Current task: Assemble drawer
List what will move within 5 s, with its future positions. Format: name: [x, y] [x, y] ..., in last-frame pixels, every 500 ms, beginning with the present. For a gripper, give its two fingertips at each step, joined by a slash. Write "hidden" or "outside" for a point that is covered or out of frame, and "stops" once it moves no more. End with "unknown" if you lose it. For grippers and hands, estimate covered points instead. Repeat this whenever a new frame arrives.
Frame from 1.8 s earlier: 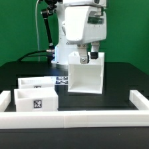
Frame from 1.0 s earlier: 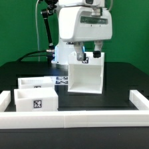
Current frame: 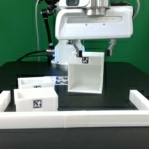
white drawer housing: [86, 73] [86, 73] [86, 73] [86, 73] [86, 73] [86, 73] [85, 72] [86, 74] [92, 80] [93, 81] [97, 82]
gripper: [82, 56]/[106, 55] [88, 47]/[110, 46] [89, 47]/[111, 47] [94, 52]/[114, 52] [93, 58]/[113, 59] [99, 59]/[107, 59] [103, 59]/[104, 59] [104, 61]/[106, 61] [111, 65]/[113, 65] [112, 65]/[113, 64] [121, 69]/[122, 69]

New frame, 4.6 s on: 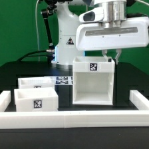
white drawer housing: [93, 81] [97, 82] [101, 84] [105, 85] [110, 85] [114, 86] [123, 87] [126, 89] stops
gripper: [112, 65]/[113, 65] [122, 70]/[124, 70] [125, 71]/[126, 70] [126, 70]/[128, 70] [128, 68]/[129, 68] [125, 68]/[127, 68] [134, 70]/[134, 70] [135, 76]/[136, 76] [132, 76]/[140, 76] [123, 62]/[139, 62] [118, 59]/[137, 58]

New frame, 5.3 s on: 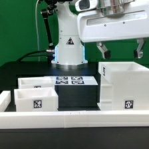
white drawer with knob: [36, 101] [36, 101] [36, 101] [36, 101] [36, 101] [36, 101] [36, 101] [36, 101] [36, 101] [35, 102] [41, 98]
gripper: [108, 58]/[134, 57] [103, 59]/[131, 56] [71, 63]/[97, 59] [63, 64]/[89, 60] [48, 75]/[72, 72] [40, 86]/[64, 83] [42, 96]/[65, 93] [39, 103]/[62, 100] [47, 102]/[55, 101] [50, 101]/[52, 101] [56, 98]/[58, 98]

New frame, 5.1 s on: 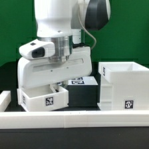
white drawer with knob: [43, 97] [50, 98] [57, 98] [64, 98] [70, 100] [77, 102] [83, 104] [86, 105] [87, 105] [88, 105] [91, 103]
gripper: [58, 97]/[59, 96] [55, 96]/[56, 96] [56, 94]/[57, 93] [58, 95]/[58, 94] [60, 96]/[60, 95] [73, 99]/[73, 99] [74, 101]/[74, 101] [75, 102]/[75, 101] [79, 102]/[79, 102] [79, 102]/[78, 102] [83, 101]/[82, 101]

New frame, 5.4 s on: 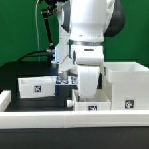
white drawer with knob: [91, 104] [90, 103] [91, 103] [91, 103] [91, 104] [92, 104] [96, 104] stops
gripper: [82, 102]/[82, 101] [82, 102]/[82, 102] [83, 102]/[83, 102] [83, 102]/[83, 102] [83, 102]/[83, 101] [83, 101]/[83, 101] [87, 101]/[87, 100] [87, 101]/[86, 97] [82, 93]/[80, 84] [67, 98]/[64, 87] [69, 109]/[66, 96]

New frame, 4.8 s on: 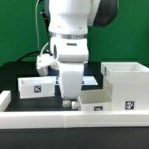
white drawer with knob: [95, 104] [95, 104] [98, 104] [102, 104] [109, 104] [117, 104] [122, 103] stops
gripper: [67, 106]/[63, 94] [73, 108]/[71, 96] [81, 108]/[79, 96] [81, 108]/[78, 96] [92, 107]/[88, 95] [99, 109]/[94, 96] [93, 110]/[88, 97] [63, 102]/[63, 91] [51, 83]/[54, 75] [49, 84]/[57, 76] [41, 77]/[57, 72]

